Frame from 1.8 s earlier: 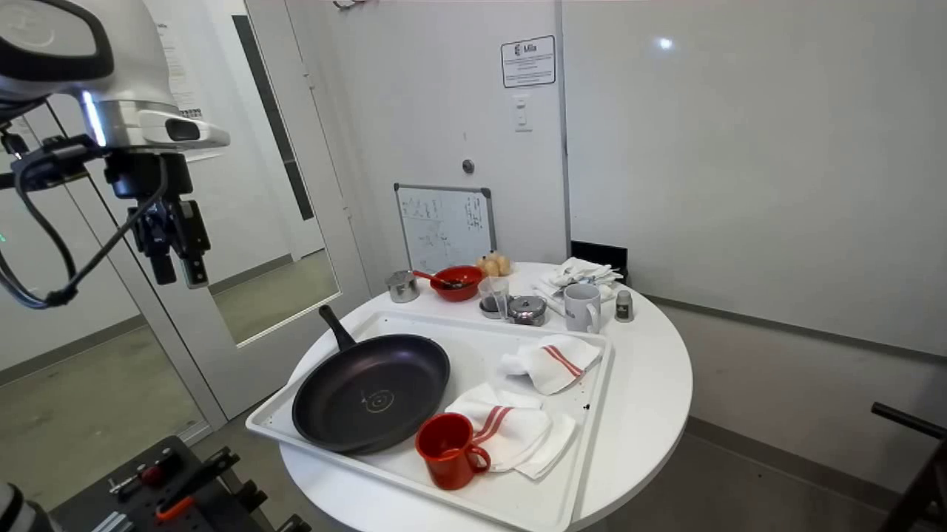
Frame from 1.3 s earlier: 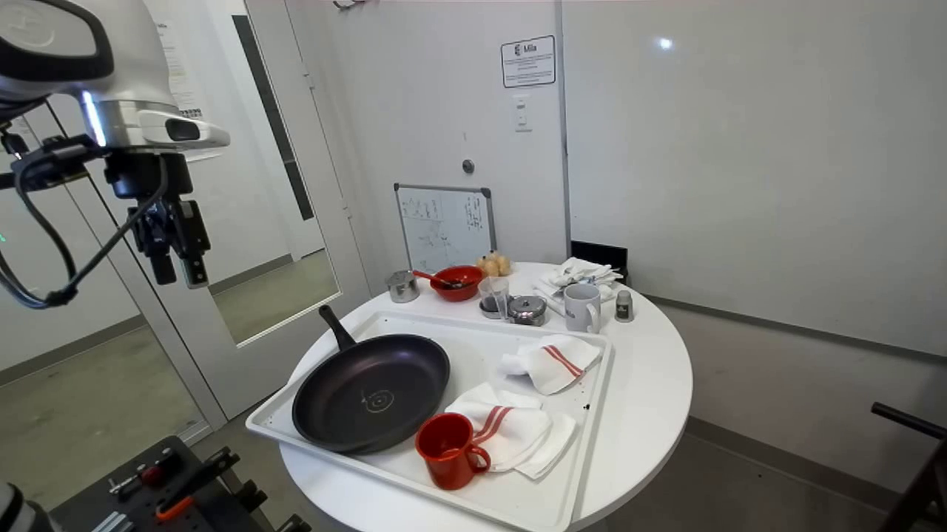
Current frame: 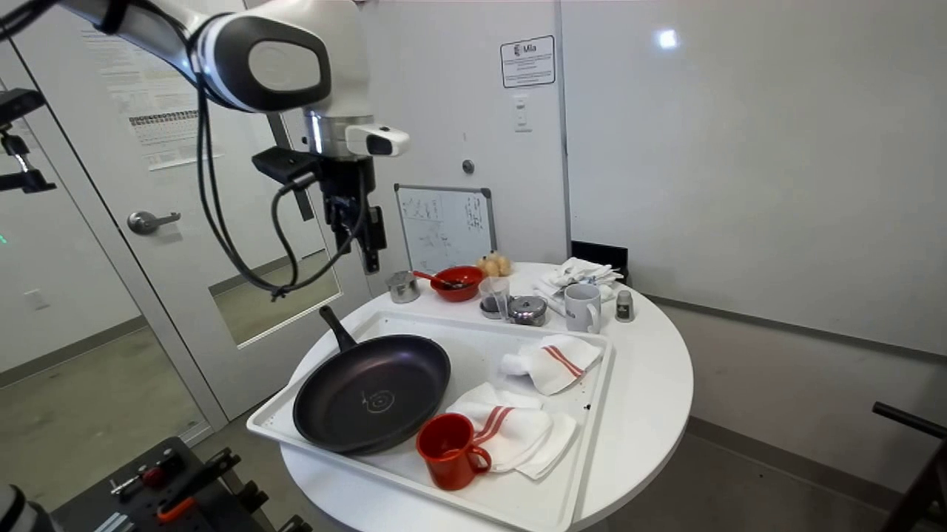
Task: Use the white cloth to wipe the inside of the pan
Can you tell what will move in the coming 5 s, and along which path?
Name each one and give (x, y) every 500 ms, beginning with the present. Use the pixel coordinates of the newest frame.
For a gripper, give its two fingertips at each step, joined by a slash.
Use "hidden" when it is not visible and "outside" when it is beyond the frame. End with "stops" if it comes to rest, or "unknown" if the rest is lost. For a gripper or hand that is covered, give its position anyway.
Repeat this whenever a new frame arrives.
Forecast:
gripper: (373, 273)/(347, 256) (423, 291)/(400, 266) (424, 295)/(402, 270) (471, 305)/(449, 279) (509, 314)/(485, 290) (527, 331)/(503, 307) (548, 349)/(524, 323) (548, 361)/(525, 335) (549, 366)/(526, 340) (546, 376)/(523, 349) (546, 388)/(524, 362)

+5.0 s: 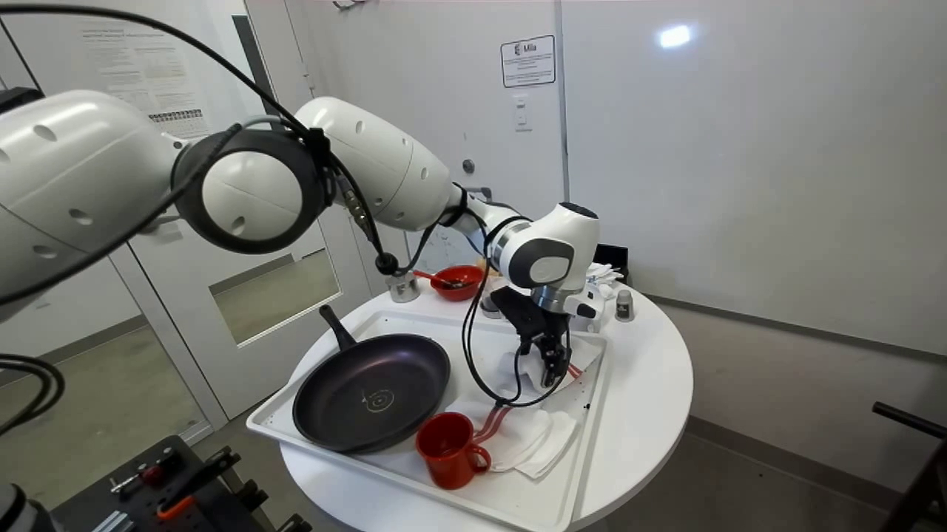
white cloth with red stripes: (559, 364) (563, 366) (565, 353) (554, 341) (517, 337) (476, 338) (417, 350) (356, 351) (343, 346) (370, 351) (382, 366)
gripper: (546, 388)/(524, 362) (546, 388)/(534, 375) (545, 381)/(541, 376) (548, 345)/(543, 341) (508, 348)/(502, 344) (473, 353)/(468, 350) (416, 361)/(411, 359) (342, 363)/(338, 361) (332, 356)/(327, 355) (368, 362)/(363, 360) (380, 379)/(375, 377)

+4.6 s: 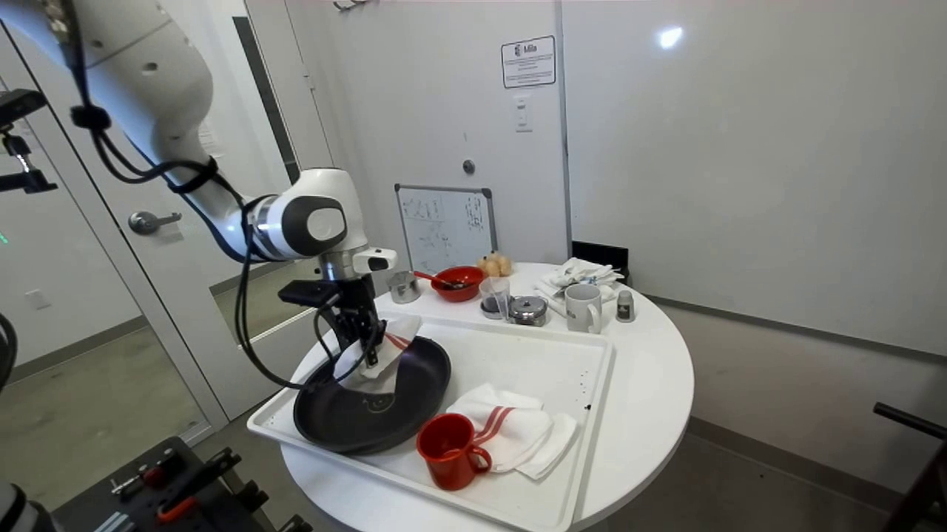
white cloth with red stripes: (376, 353) (384, 370) (387, 383) (389, 393) (389, 390) (383, 386) (382, 385) (373, 379) (361, 372) (369, 375) (384, 386)
gripper: (373, 365)/(368, 364) (380, 384)/(375, 382) (382, 403)/(376, 401) (387, 410)/(382, 408) (387, 408)/(381, 405) (380, 403)/(375, 401) (380, 403)/(375, 401) (370, 396)/(364, 395) (350, 387)/(344, 386) (360, 390)/(354, 389) (382, 403)/(376, 401)

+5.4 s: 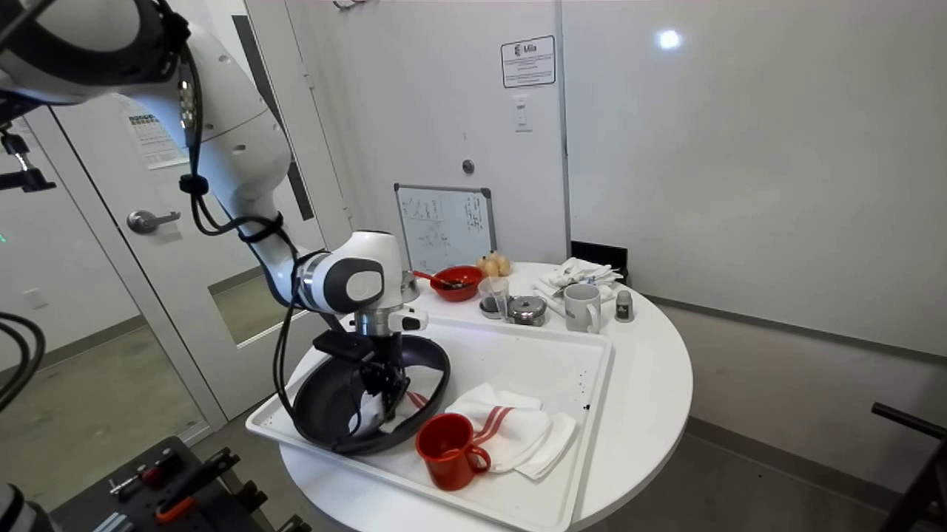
white cloth with red stripes: (397, 400) (395, 405) (360, 396) (342, 395) (342, 405) (344, 415) (346, 419) (359, 414) (391, 401) (401, 387) (397, 375)
gripper: (390, 420)/(385, 417) (387, 426)/(382, 424) (352, 415)/(347, 414) (339, 412)/(333, 412) (337, 424)/(332, 423) (333, 445)/(328, 444) (333, 446)/(328, 445) (347, 438)/(342, 437) (386, 421)/(381, 421) (414, 408)/(409, 407) (416, 394)/(411, 393)

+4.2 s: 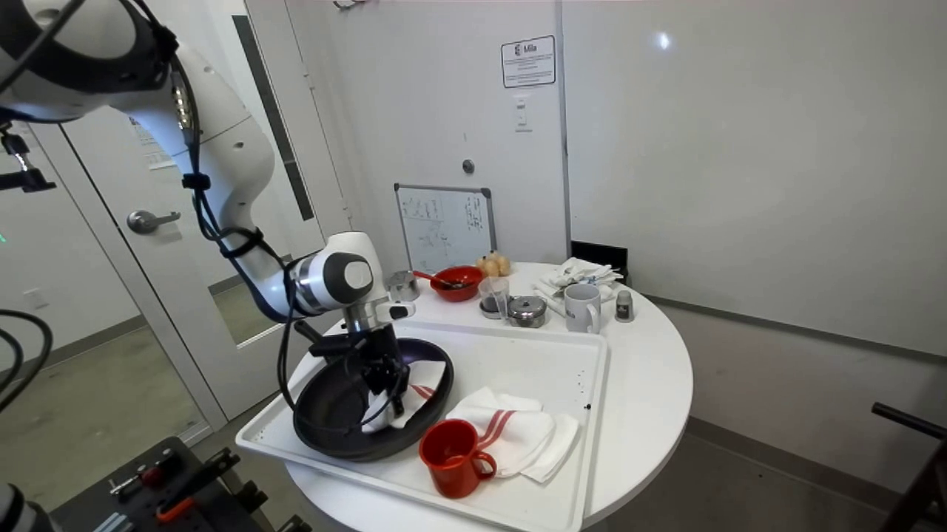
white cloth with red stripes: (404, 395) (400, 382) (395, 370) (389, 360) (381, 355) (375, 345) (377, 332) (374, 333) (389, 325) (438, 302) (478, 296)
gripper: (399, 416)/(394, 415) (420, 402)/(414, 402) (405, 386)/(400, 386) (388, 379)/(383, 379) (384, 379)/(378, 379) (373, 360)/(367, 360) (374, 350)/(368, 349) (370, 350)/(364, 348) (383, 342)/(378, 341) (435, 316)/(430, 314) (474, 310)/(469, 308)

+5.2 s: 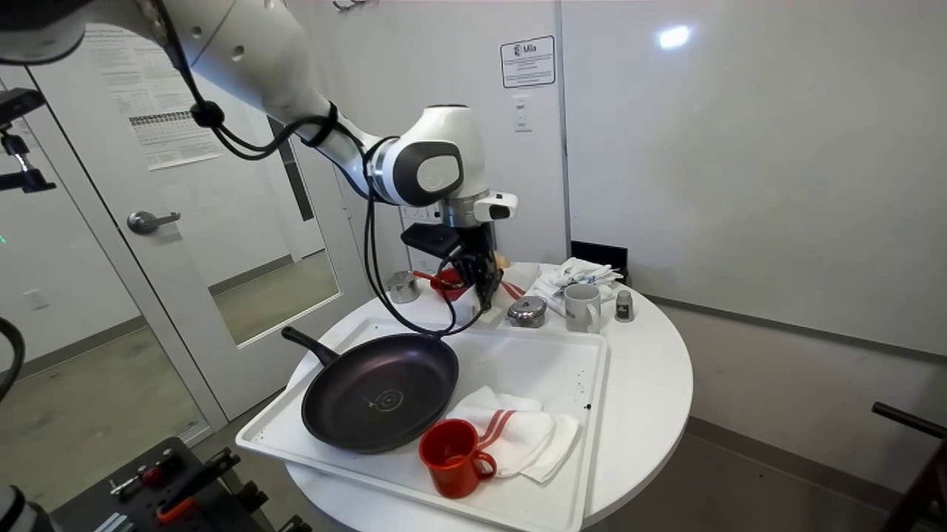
white cloth with red stripes: (494, 294) (506, 299) (518, 304) (541, 322) (550, 337) (550, 353) (551, 368) stops
gripper: (487, 311)/(482, 309) (504, 319)/(499, 316) (506, 317)/(501, 314) (527, 335)/(522, 331) (532, 349)/(527, 345) (531, 370)/(526, 365) (534, 385)/(530, 381) (542, 391)/(529, 377) (556, 379)/(533, 356) (562, 338)/(537, 319) (537, 318)/(507, 303)

